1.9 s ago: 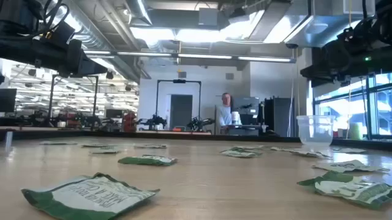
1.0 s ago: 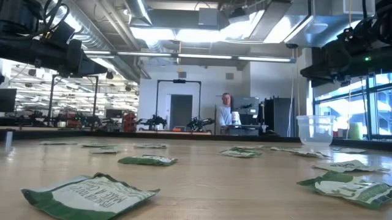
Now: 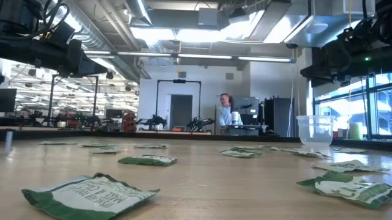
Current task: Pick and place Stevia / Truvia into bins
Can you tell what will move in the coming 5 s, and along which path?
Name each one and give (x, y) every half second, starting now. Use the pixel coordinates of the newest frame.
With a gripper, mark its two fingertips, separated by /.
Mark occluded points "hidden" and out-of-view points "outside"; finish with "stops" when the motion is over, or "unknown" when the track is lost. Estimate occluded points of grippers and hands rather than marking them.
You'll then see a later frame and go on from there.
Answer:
green and white sweetener packet: (286, 149) (286, 149) (286, 149) (286, 149) (286, 149) (286, 149) (286, 149) (286, 149) (286, 149) (286, 149) (288, 140)
robot's right gripper: (301, 72)/(303, 74) (301, 72)/(303, 74) (301, 72)/(303, 74) (301, 72)/(303, 74) (301, 72)/(303, 74) (299, 63)/(300, 65) (292, 60)/(293, 64) (294, 86)/(294, 89) (292, 125)/(291, 125) (297, 152)/(295, 151) (300, 155)/(299, 155)

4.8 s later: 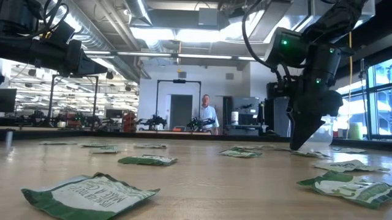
green and white sweetener packet: (285, 149) (293, 125) (300, 102) (308, 96) (314, 113) (315, 119) (316, 133) (316, 142) stops
green and white sweetener packet: (349, 150) (349, 150) (349, 150) (349, 150) (349, 150) (349, 150) (349, 150) (349, 150) (349, 150) (349, 150) (335, 134)
robot's right gripper: (300, 155)/(299, 155) (297, 140)/(297, 140) (300, 79)/(300, 79) (313, 97)/(313, 97) (317, 116)/(317, 116) (315, 118)/(318, 116) (301, 95)/(306, 95) (328, 103)/(329, 103) (340, 144)/(340, 142) (347, 155)/(347, 154) (337, 145)/(337, 145)

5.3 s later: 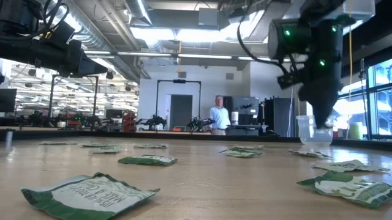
green and white sweetener packet: (326, 125) (315, 111) (307, 102) (316, 113) (317, 118) (317, 121) (317, 123) (318, 129) (318, 135) (318, 141) (318, 141)
robot's right gripper: (317, 126)/(317, 125) (286, 93)/(286, 93) (304, 103)/(304, 103) (312, 113)/(313, 113) (314, 121)/(315, 121) (313, 121)/(314, 120) (306, 114)/(309, 112) (290, 80)/(293, 81) (330, 81)/(331, 84) outside outside

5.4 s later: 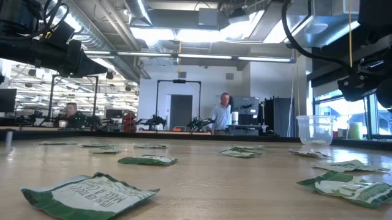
green and white sweetener packet: hidden hidden hidden (308, 81) (304, 93) (315, 111) (315, 119) (318, 141) stops
robot's right gripper: outside outside (333, 87)/(333, 87) (296, 81)/(296, 81) (297, 92)/(297, 92) (306, 110)/(306, 110) (305, 116)/(307, 116) (293, 103)/(297, 101) (259, 94)/(260, 94) (257, 122)/(255, 121) (264, 149)/(261, 147)

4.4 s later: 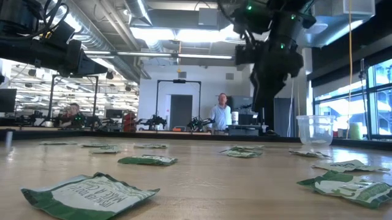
green and white sweetener packet: (249, 147) (249, 147) (249, 147) (254, 110) (275, 113) (296, 116) (309, 120) (311, 126) (312, 131) stops
robot's right gripper: (256, 114)/(254, 114) (263, 146)/(260, 144) (263, 150)/(262, 150) (264, 110)/(264, 110) (295, 90)/(295, 90) (310, 107)/(310, 107) (316, 117)/(316, 117) (318, 115)/(321, 112) (293, 87)/(296, 87) (291, 84)/(288, 86) (296, 132)/(292, 130)

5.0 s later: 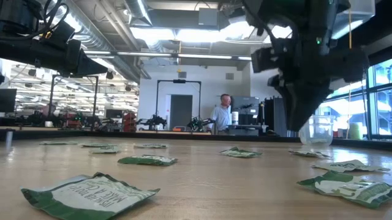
green and white sweetener packet: (309, 154) (309, 154) (309, 154) (309, 154) (309, 154) (309, 152) (306, 136) (296, 82) (305, 87) (312, 107) (314, 116)
robot's right gripper: (296, 132)/(292, 130) (305, 142)/(301, 140) (307, 143)/(297, 139) (298, 142)/(292, 139) (301, 148)/(295, 145) (307, 159)/(302, 156) (297, 134)/(296, 133) (287, 71)/(287, 71) (306, 87)/(306, 87) (313, 107)/(314, 107) (313, 113)/(313, 113)

